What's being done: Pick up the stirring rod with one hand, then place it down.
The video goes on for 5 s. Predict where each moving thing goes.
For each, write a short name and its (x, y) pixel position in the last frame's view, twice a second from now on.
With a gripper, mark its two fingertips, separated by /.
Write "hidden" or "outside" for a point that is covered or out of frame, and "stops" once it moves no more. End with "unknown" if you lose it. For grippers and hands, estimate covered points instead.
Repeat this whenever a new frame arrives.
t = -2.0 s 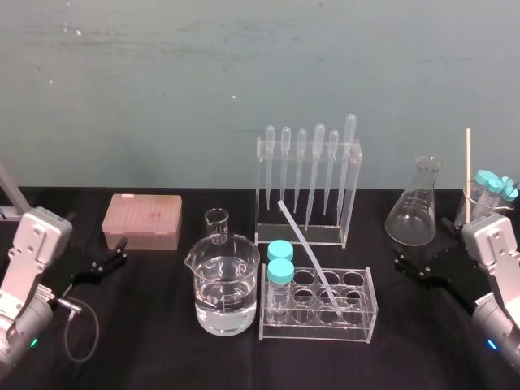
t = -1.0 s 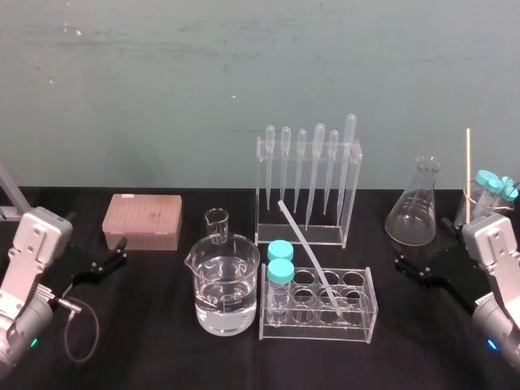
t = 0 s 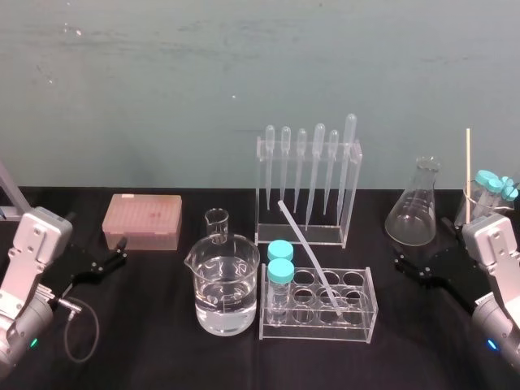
translucent white stirring rod: (311, 258) (311, 258) (311, 258) (311, 258) (311, 258) (311, 258) (311, 258) (311, 256) (311, 251) (311, 247) (317, 228)
robot's right gripper: (395, 243)/(439, 221) (393, 224)/(437, 201) (316, 185)/(349, 167) (280, 218)/(311, 194) (273, 229)/(302, 206) (266, 232)/(295, 209) (266, 233)/(295, 209) (270, 229)/(290, 212) (279, 223)/(285, 218) (282, 222)/(285, 220) (297, 187)/(300, 185)

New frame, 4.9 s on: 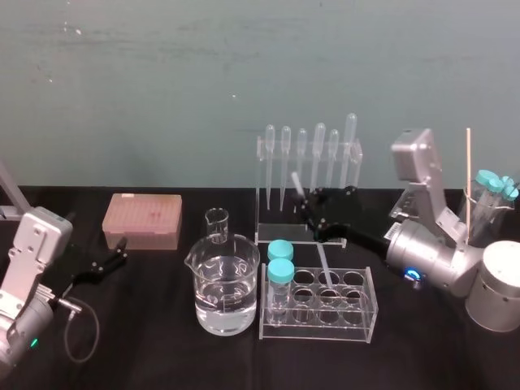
translucent white stirring rod: (314, 230) (327, 222) (346, 147) (353, 127) (359, 106) (359, 107) (358, 111) (358, 113) (357, 115) (354, 119) (349, 141)
robot's right gripper: (291, 193)/(294, 191) (314, 179)/(317, 177) (338, 95)/(341, 93) (353, 52)/(356, 50) (350, 55)/(353, 53) (350, 57)/(353, 55) (349, 61)/(352, 59) (348, 62)/(351, 60) (346, 65)/(349, 63) (344, 68)/(347, 66) (336, 92)/(339, 90)

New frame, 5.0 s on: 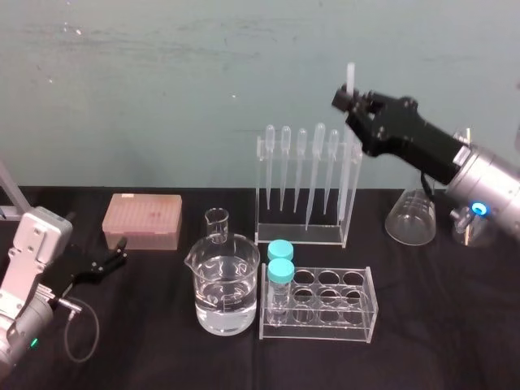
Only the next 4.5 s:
translucent white stirring rod: (349, 141) (337, 189) (330, 211) (325, 230) (322, 245) (319, 251) (316, 253) stops
robot's right gripper: (336, 92)/(339, 90) (324, 145)/(327, 142) (316, 168)/(318, 166) (309, 190)/(312, 188) (305, 207)/(308, 205) (305, 210)/(308, 207) (296, 212)/(312, 200) (294, 212)/(325, 191) (385, 217)/(429, 208) (388, 247)/(432, 239)

